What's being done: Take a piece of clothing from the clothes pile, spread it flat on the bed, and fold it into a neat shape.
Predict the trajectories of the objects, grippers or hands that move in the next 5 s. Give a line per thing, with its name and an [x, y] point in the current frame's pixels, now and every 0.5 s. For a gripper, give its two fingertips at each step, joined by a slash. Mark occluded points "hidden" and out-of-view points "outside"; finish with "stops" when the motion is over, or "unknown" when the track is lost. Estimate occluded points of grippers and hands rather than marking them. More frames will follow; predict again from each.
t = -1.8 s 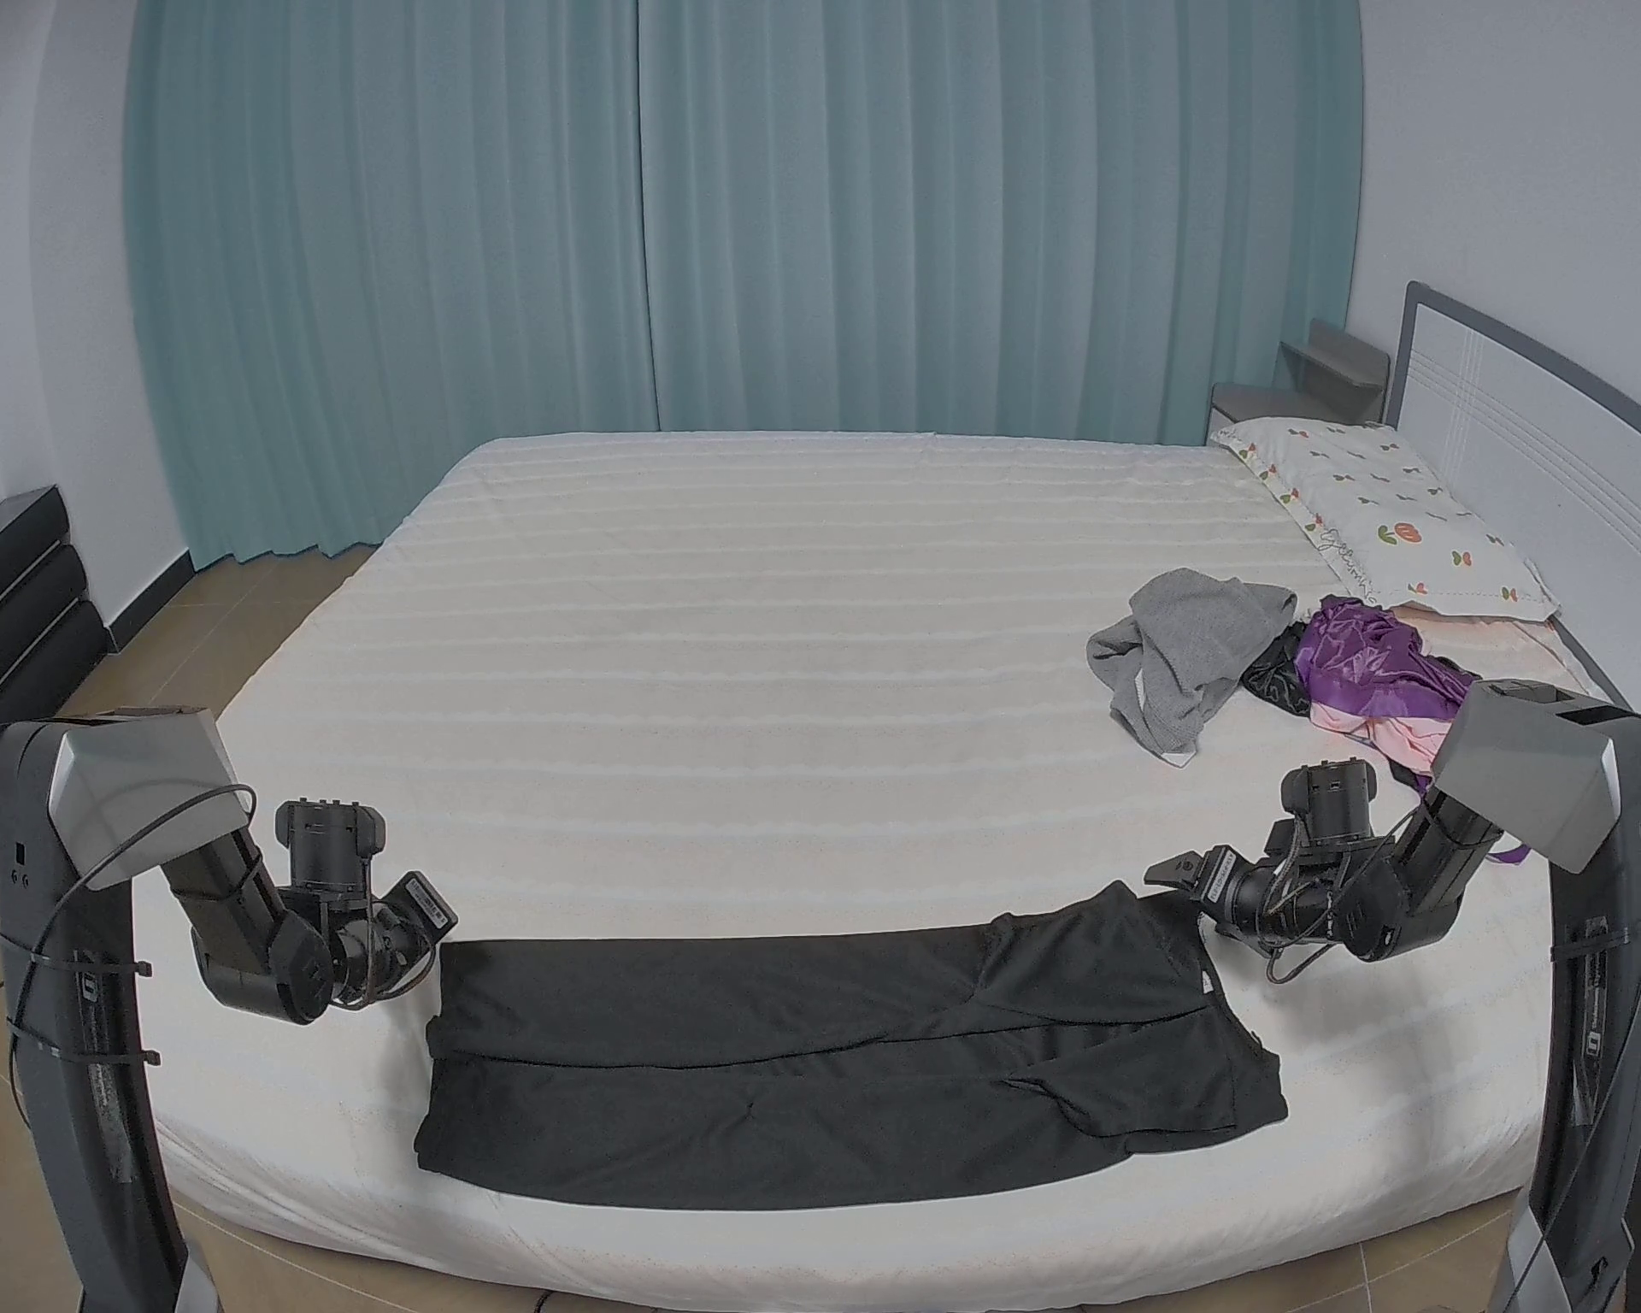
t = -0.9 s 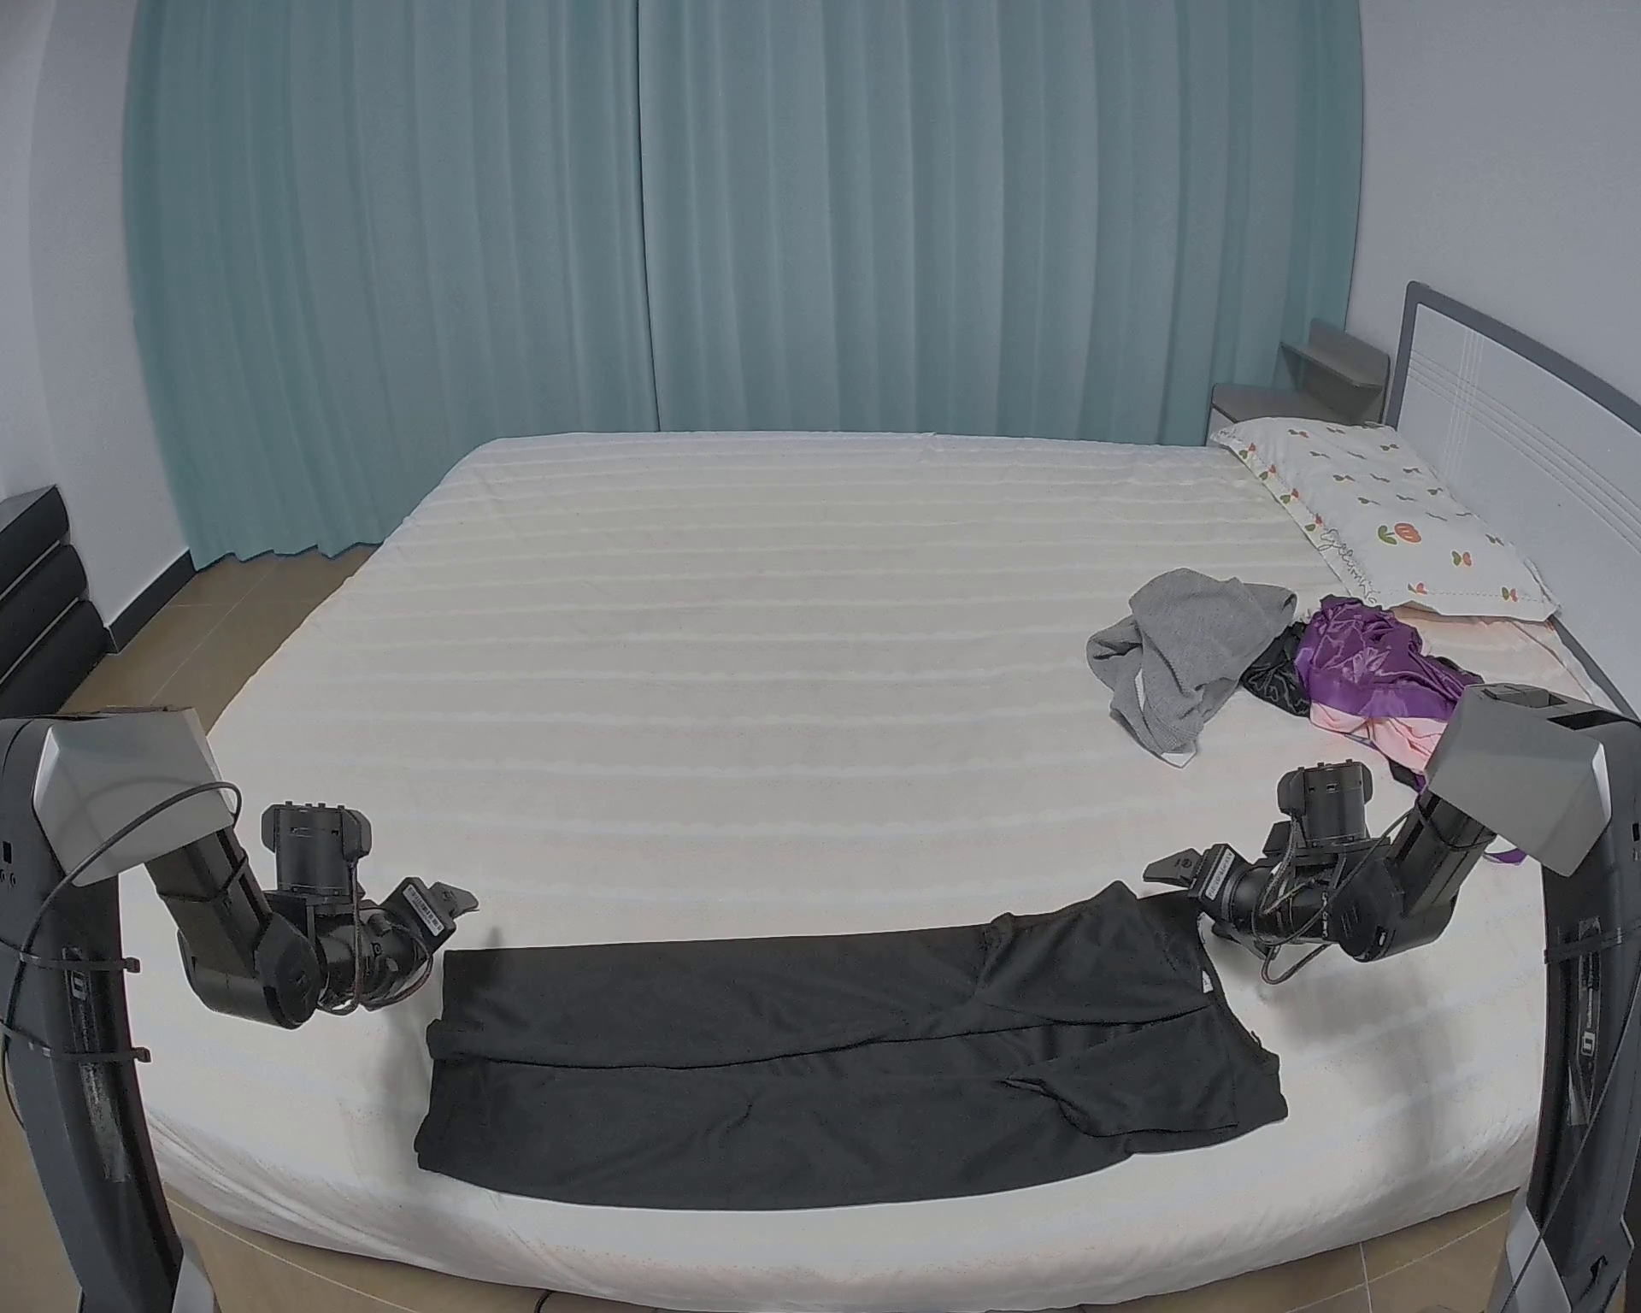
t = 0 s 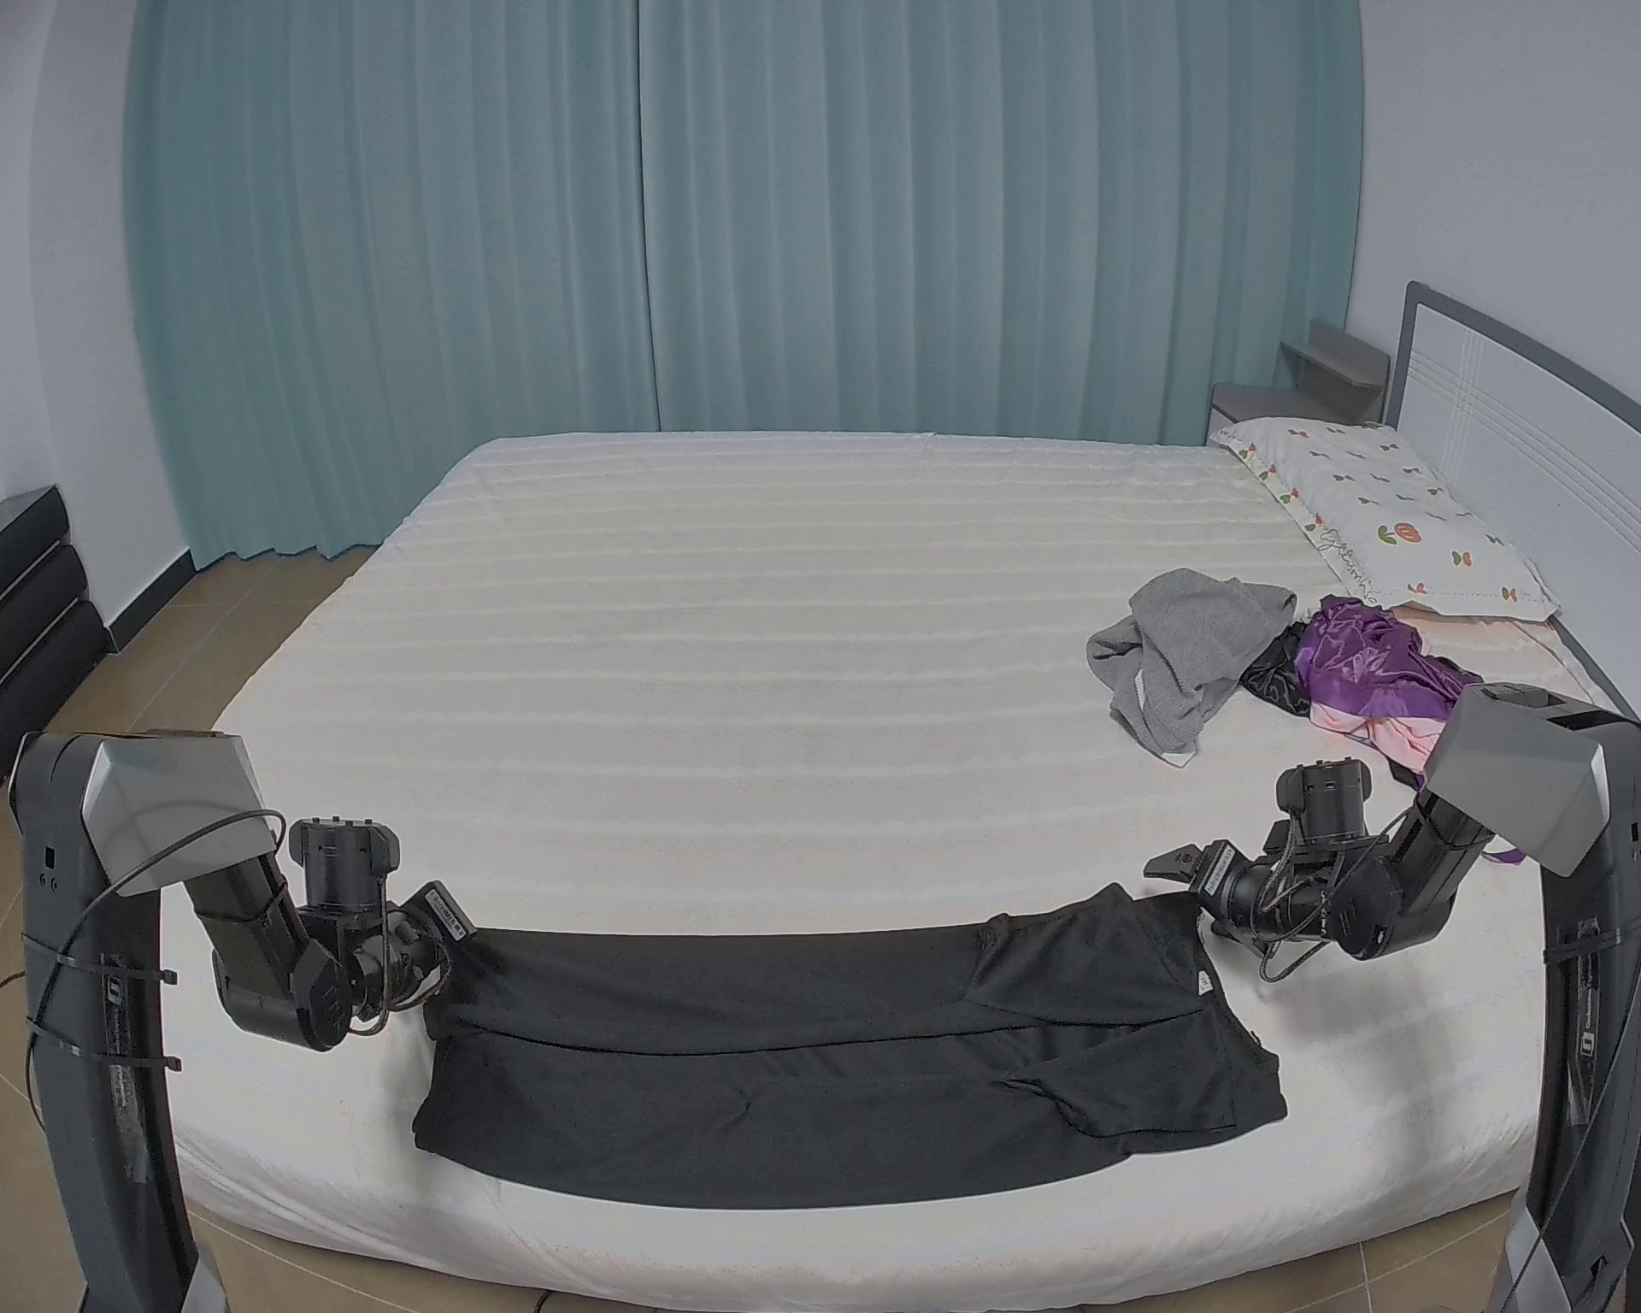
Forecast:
black garment: [844, 1054] [844, 1054] [844, 1054] [845, 1039] [847, 1025] [849, 1011] stops
robot's left gripper: [446, 929]/[450, 926] [446, 925]/[450, 921] [443, 933]/[458, 920] [399, 990]/[464, 921] [387, 1065]/[449, 990] [398, 1088]/[463, 1016] [417, 1058]/[452, 1031] [405, 1089]/[410, 1086] [397, 1104]/[413, 1091] [392, 1124]/[465, 1062] [438, 1093]/[475, 1065]
robot's right gripper: [1149, 872]/[1213, 928] [1185, 890]/[1191, 895] [1182, 879]/[1207, 901] [1179, 831]/[1241, 896] [1224, 882]/[1279, 959] [1220, 920]/[1271, 996] [1220, 927]/[1271, 1003] [1228, 923]/[1278, 999] [1230, 926]/[1281, 1002] [1221, 957]/[1285, 1019] [1208, 1039]/[1279, 1091]

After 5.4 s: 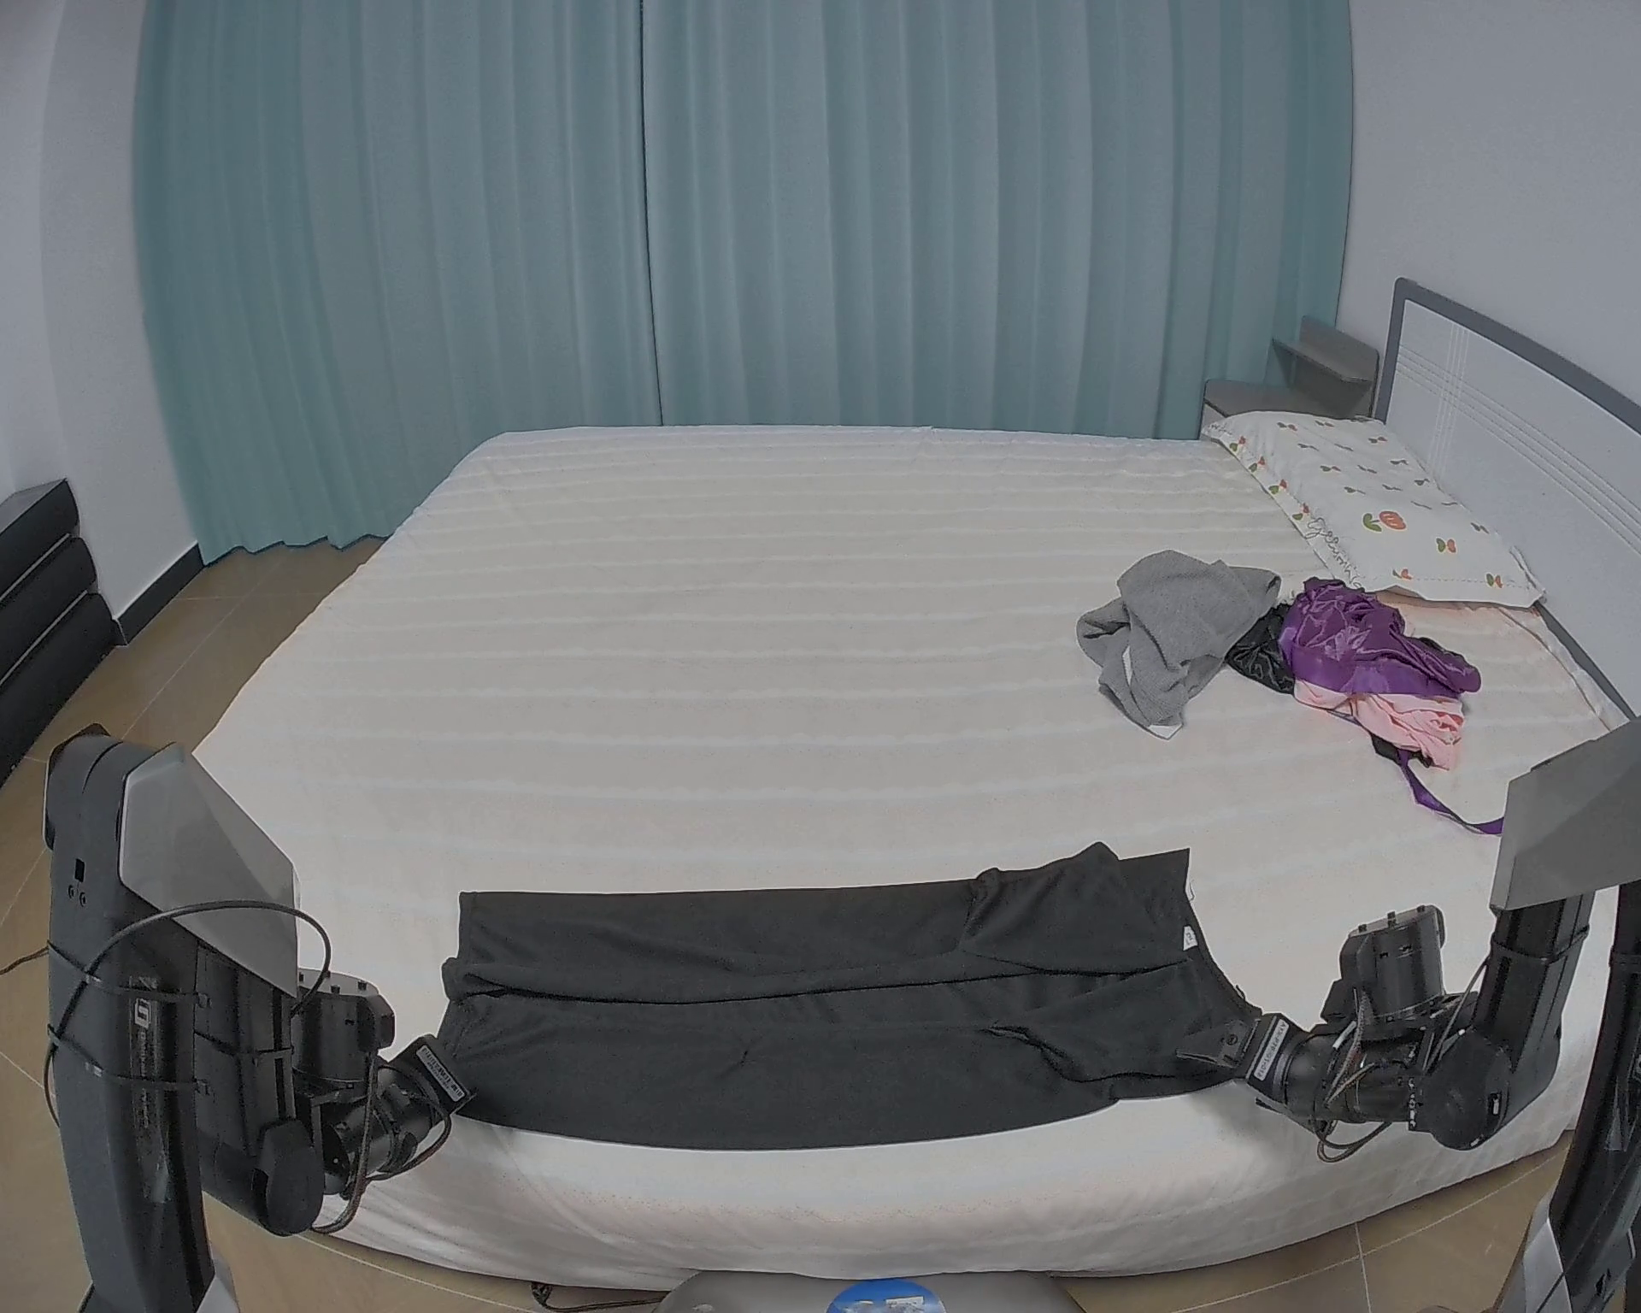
robot's left gripper: [445, 1080]/[451, 1076] [442, 1077]/[447, 1073] [419, 1058]/[424, 1053] [403, 1072]/[409, 1069] [381, 1113]/[456, 1068] [383, 1033]/[460, 976] [443, 1002]/[526, 958] [467, 1019]/[507, 999] [472, 1011]/[477, 1009] stops
robot's right gripper: [1185, 1048]/[1261, 1097] [1208, 1055]/[1212, 1058] [1235, 1062]/[1239, 1065] [1239, 1084]/[1244, 1087] [1194, 1038]/[1265, 1083] [1210, 976]/[1277, 1017] [1183, 982]/[1244, 1018] [1177, 998]/[1239, 1032] [1173, 993]/[1234, 1025] [1147, 990]/[1212, 1010] [1169, 1005]/[1174, 1006]

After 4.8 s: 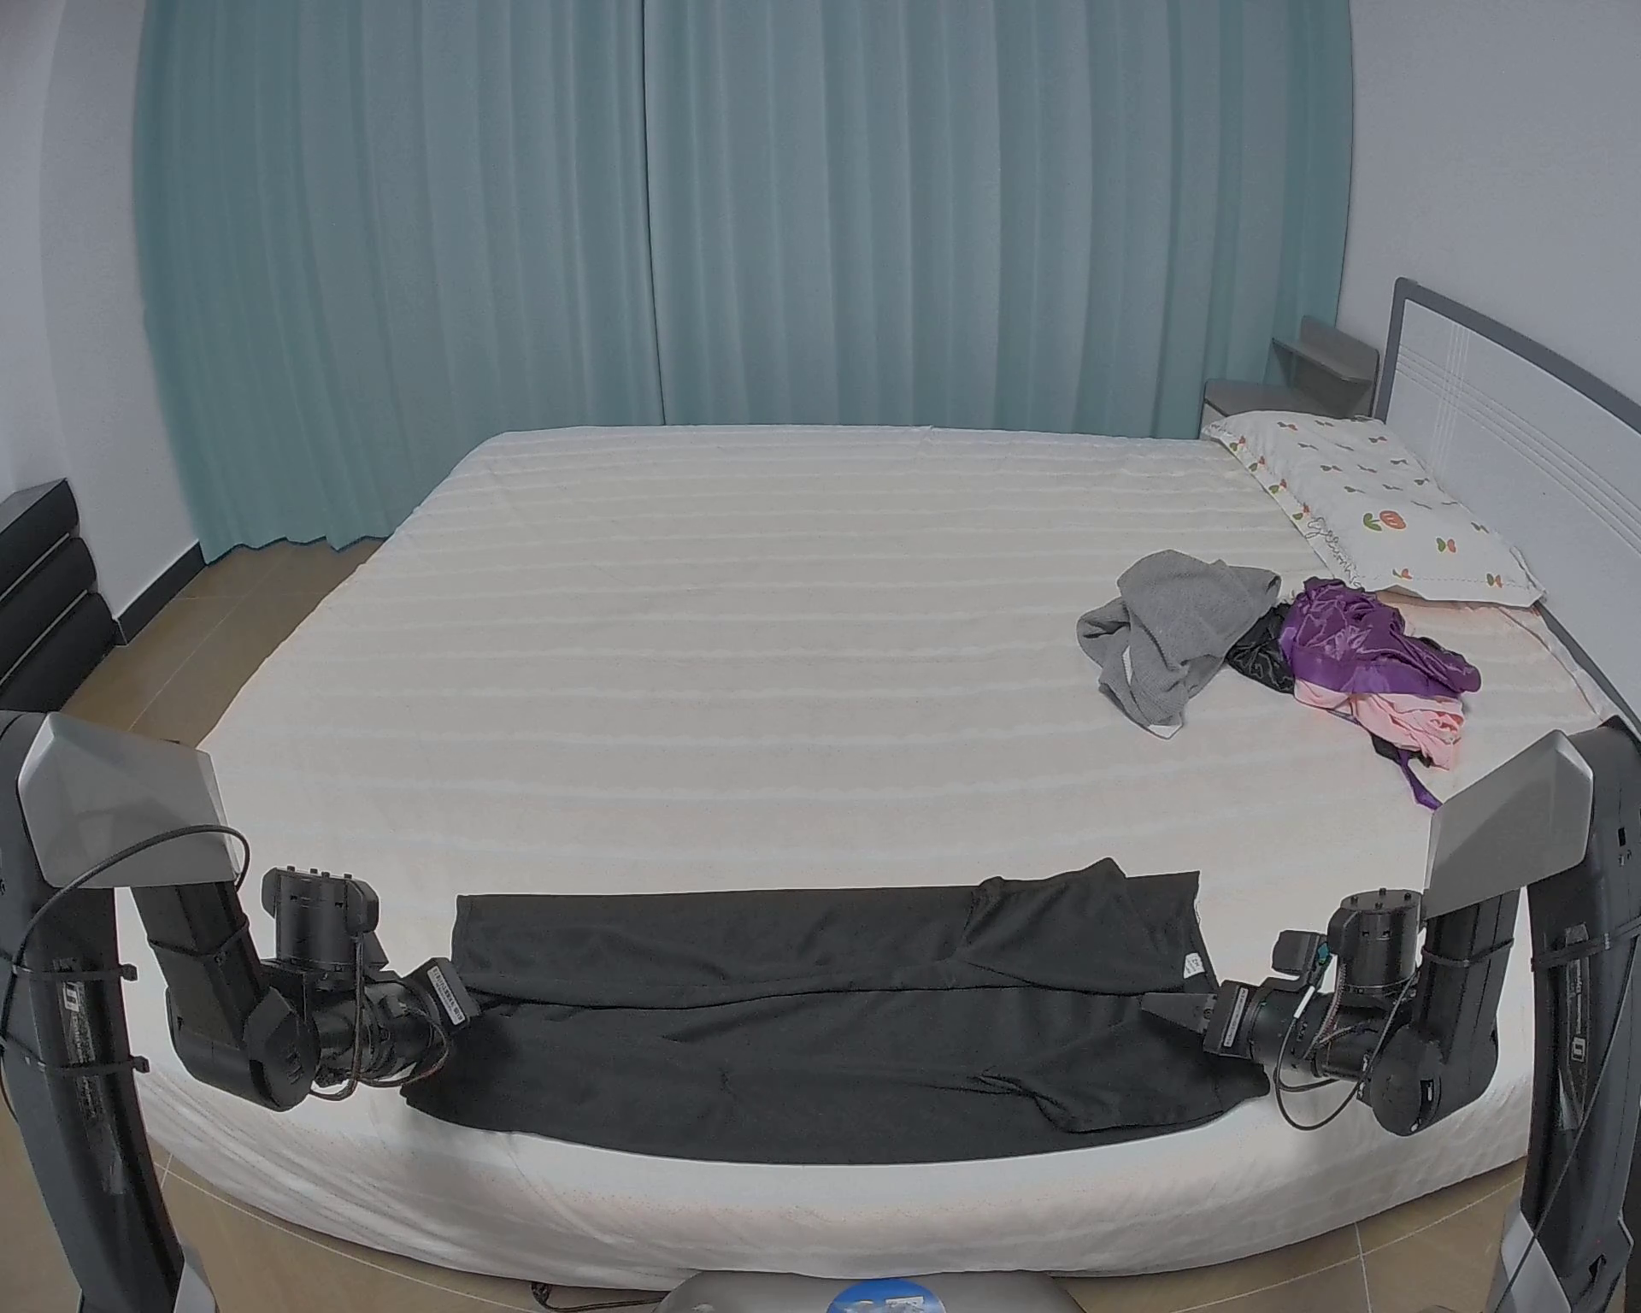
robot's left gripper: [470, 1012]/[475, 1009] [464, 1010]/[469, 1007] [447, 996]/[452, 993] [449, 982]/[453, 978] [452, 972]/[456, 968] [427, 1006]/[493, 953] [397, 981]/[464, 912] [447, 914]/[499, 826] [497, 914]/[563, 838] [456, 966]/[531, 901] [427, 947]/[493, 875]
robot's right gripper: [1147, 999]/[1192, 1009] [1190, 985]/[1194, 986] [1198, 962]/[1202, 963] [1190, 951]/[1194, 952] [1178, 952]/[1181, 953] [1150, 951]/[1199, 967] [1169, 907]/[1225, 948] [1168, 908]/[1224, 948] [1163, 915]/[1220, 956] [1163, 924]/[1220, 965] [1164, 928]/[1222, 970]

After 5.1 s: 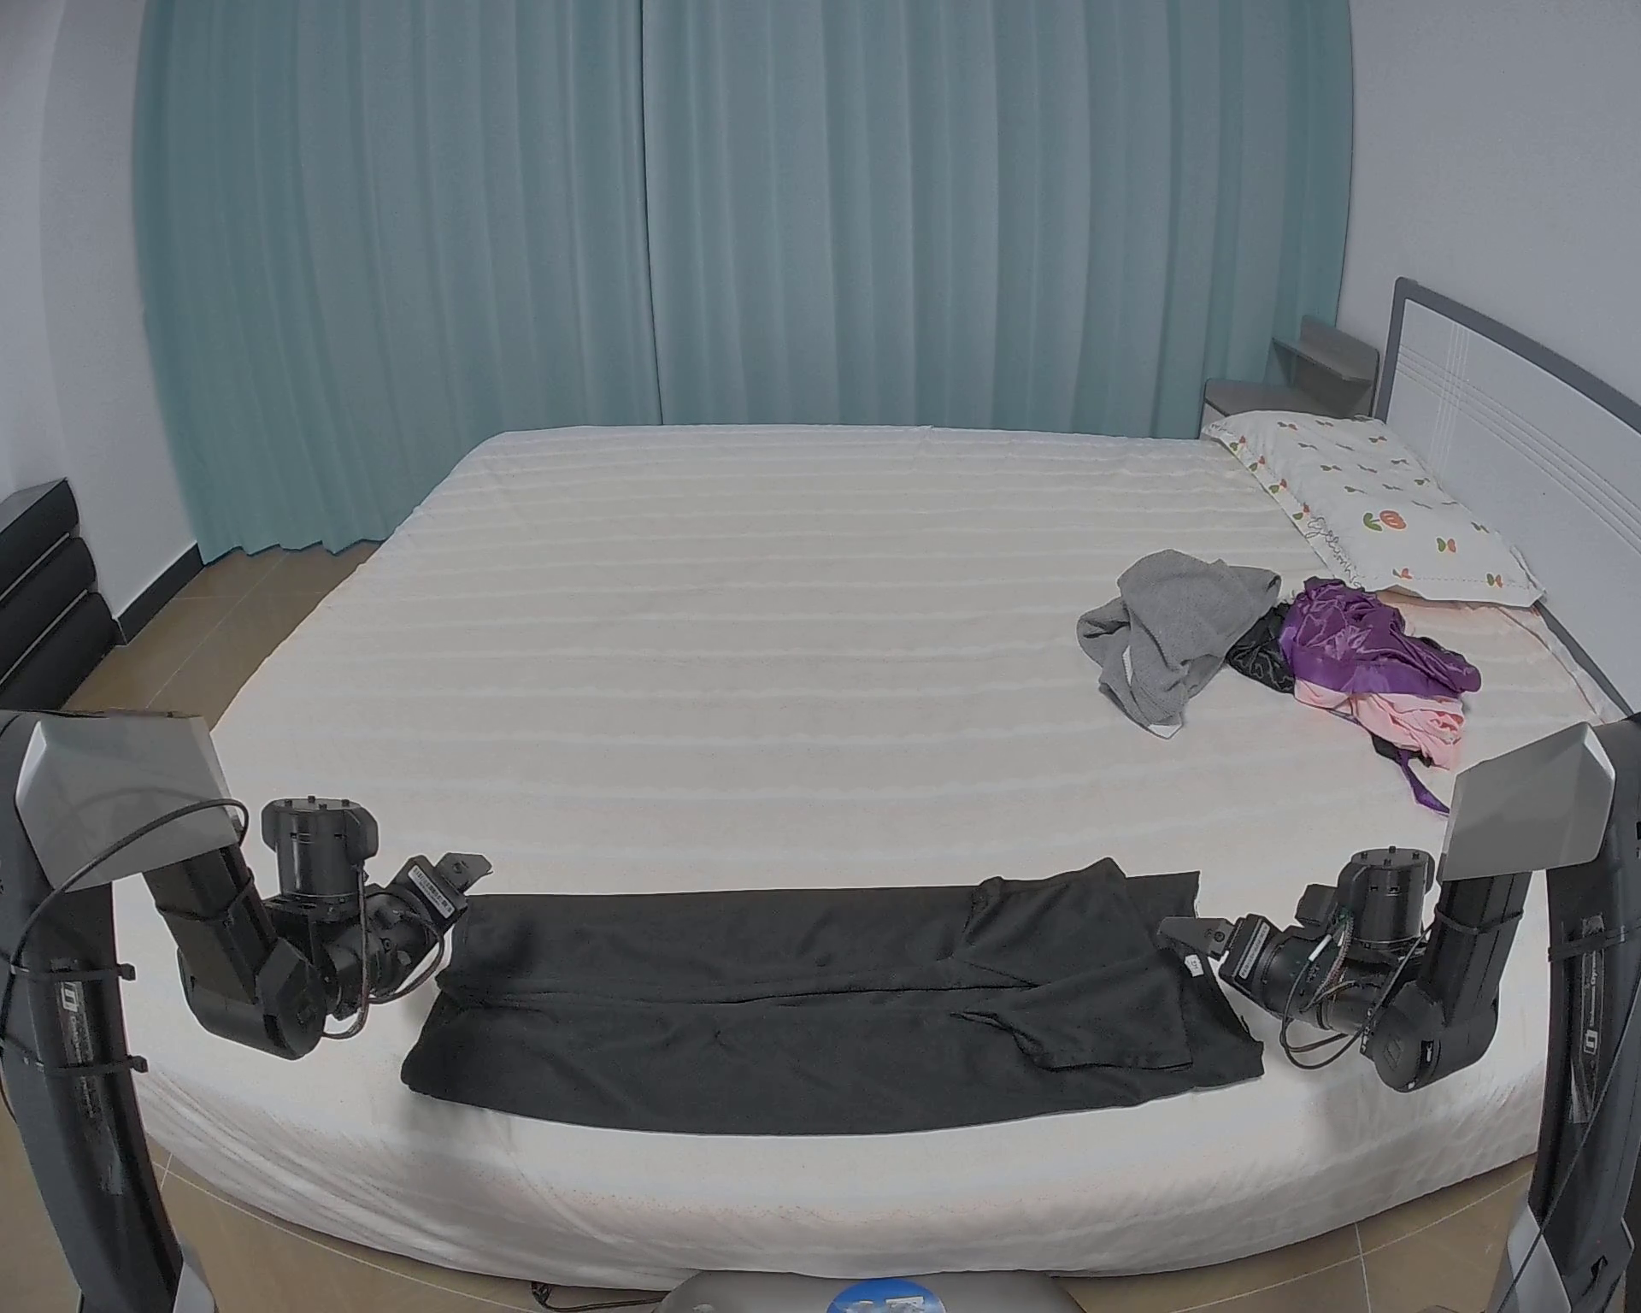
black garment: [833, 1000] [833, 1000] [833, 1000] [833, 1000] [833, 1000] [835, 998] [836, 994] [836, 972] [813, 967] [773, 969] [715, 969]
robot's left gripper: [423, 942]/[487, 869] [415, 931]/[490, 875] [430, 974]/[514, 937] [446, 999]/[533, 972] [484, 995]/[499, 991] [484, 977]/[491, 974] [487, 959]/[493, 955] [496, 929]/[502, 924] [507, 927]/[513, 923] [535, 910]/[542, 905] [607, 904]/[615, 900]
robot's right gripper: [1165, 927]/[1222, 970] [1163, 928]/[1219, 974] [1163, 929]/[1219, 974] [1163, 930]/[1219, 975] [1163, 929]/[1219, 974] [1194, 899]/[1245, 951] [1230, 875]/[1277, 931] [1229, 877]/[1276, 933] stops

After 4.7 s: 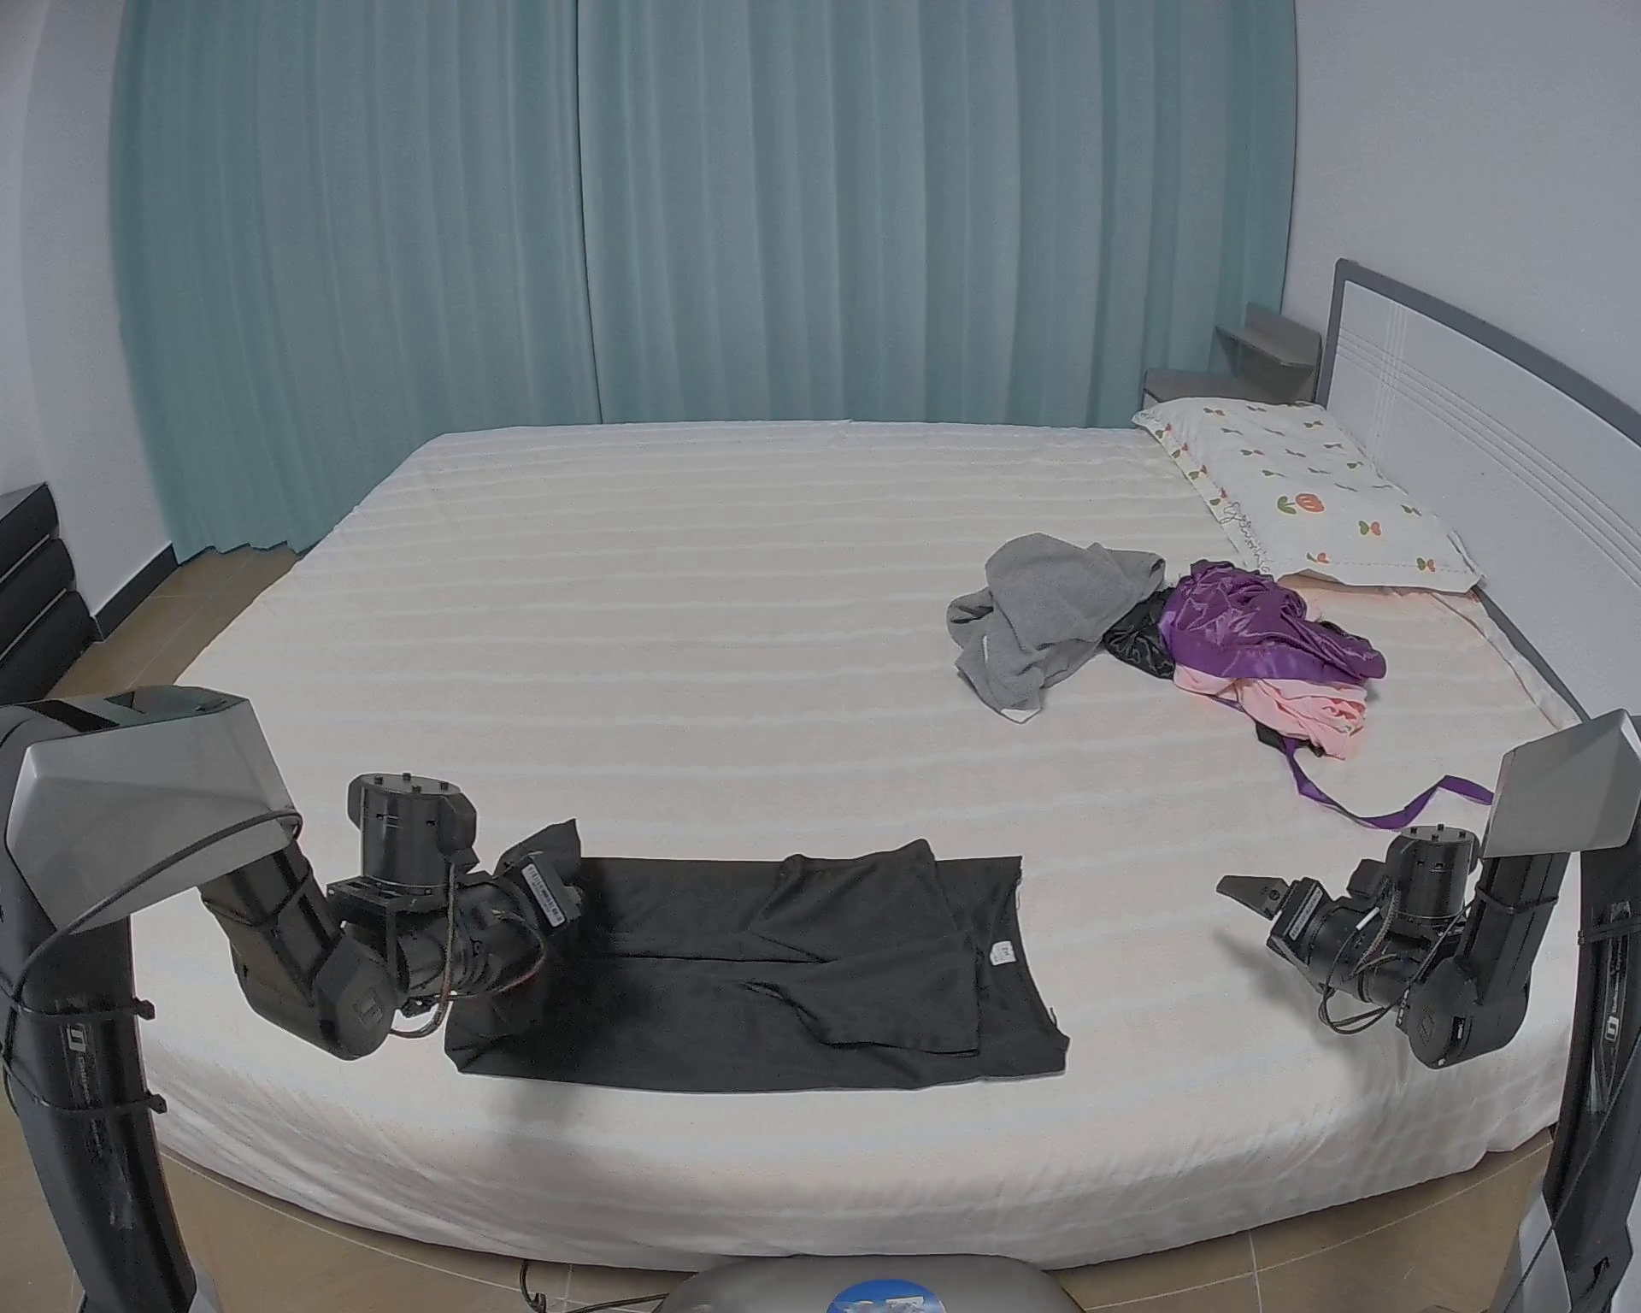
black garment: [756, 969] [687, 969] [610, 972] [608, 982] [608, 980] [608, 980] [677, 981] [767, 983] [874, 987] [924, 992] [927, 995]
robot's left gripper: [563, 903]/[570, 898] [637, 904]/[645, 900] [684, 900]/[693, 896] [674, 941]/[768, 899] [600, 926]/[686, 855] [498, 949]/[555, 861] [484, 947]/[528, 852] stops
robot's right gripper: [1225, 886]/[1272, 941] [1222, 889]/[1271, 944] [1220, 890]/[1268, 944] [1219, 891]/[1267, 946] [1212, 897]/[1261, 951] [1179, 911]/[1232, 962] [1164, 918]/[1220, 967] [1150, 920]/[1207, 968] [1111, 936]/[1175, 978] [1097, 983]/[1168, 1010] [1082, 1015]/[1154, 1032]

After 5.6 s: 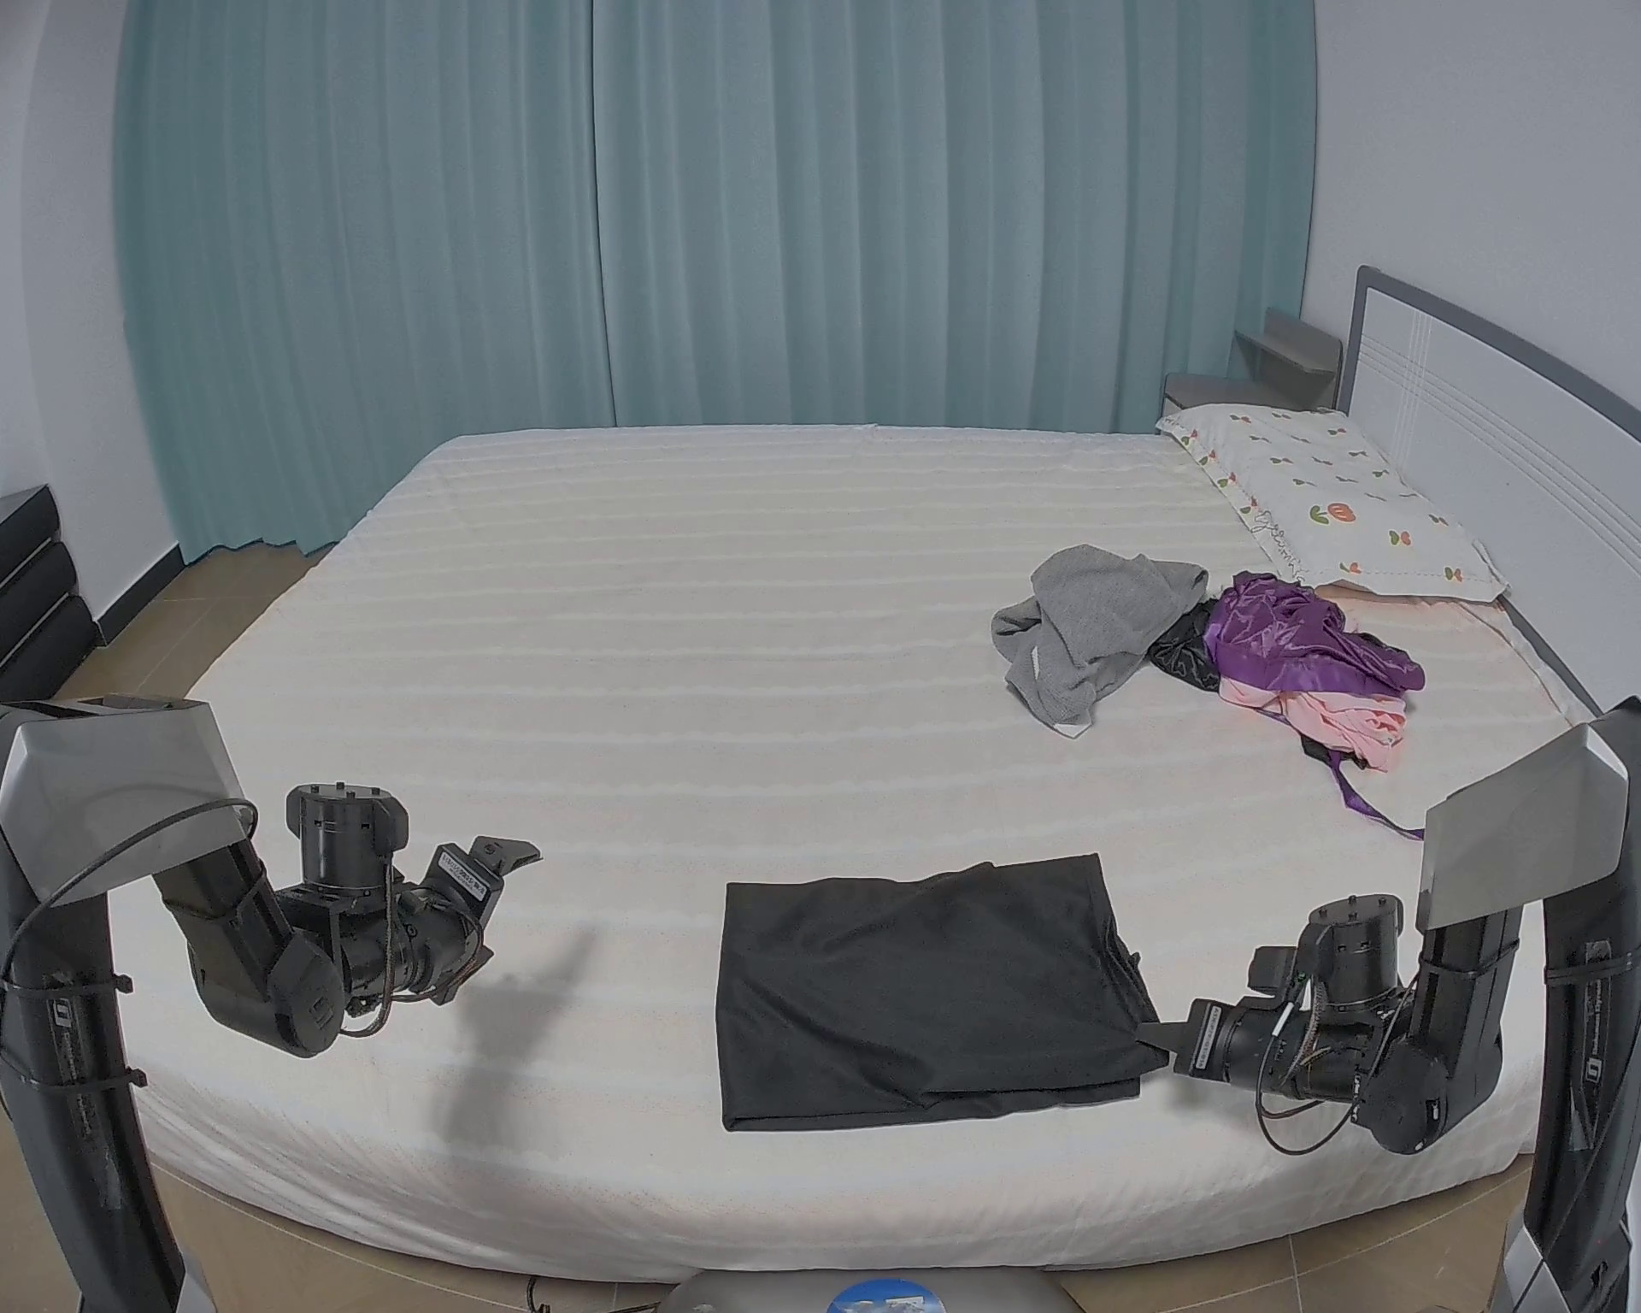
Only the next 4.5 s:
robot's left gripper: [489, 950]/[535, 856] [489, 950]/[535, 856] [489, 950]/[535, 856] [490, 951]/[536, 857] [489, 950]/[538, 859] [512, 937]/[564, 848] [620, 900]/[696, 827] [698, 910]/[784, 852] [735, 885]/[741, 882] [724, 872]/[729, 868]
robot's right gripper: [1144, 1030]/[1148, 1031] [1148, 1040]/[1172, 1044] [1090, 925]/[1161, 955] [1062, 844]/[1128, 884] [1095, 859]/[1100, 862] [1115, 853]/[1119, 856] [1122, 857]/[1125, 859] [1117, 859]/[1120, 862] [1118, 857]/[1122, 859] [1121, 843]/[1125, 846]

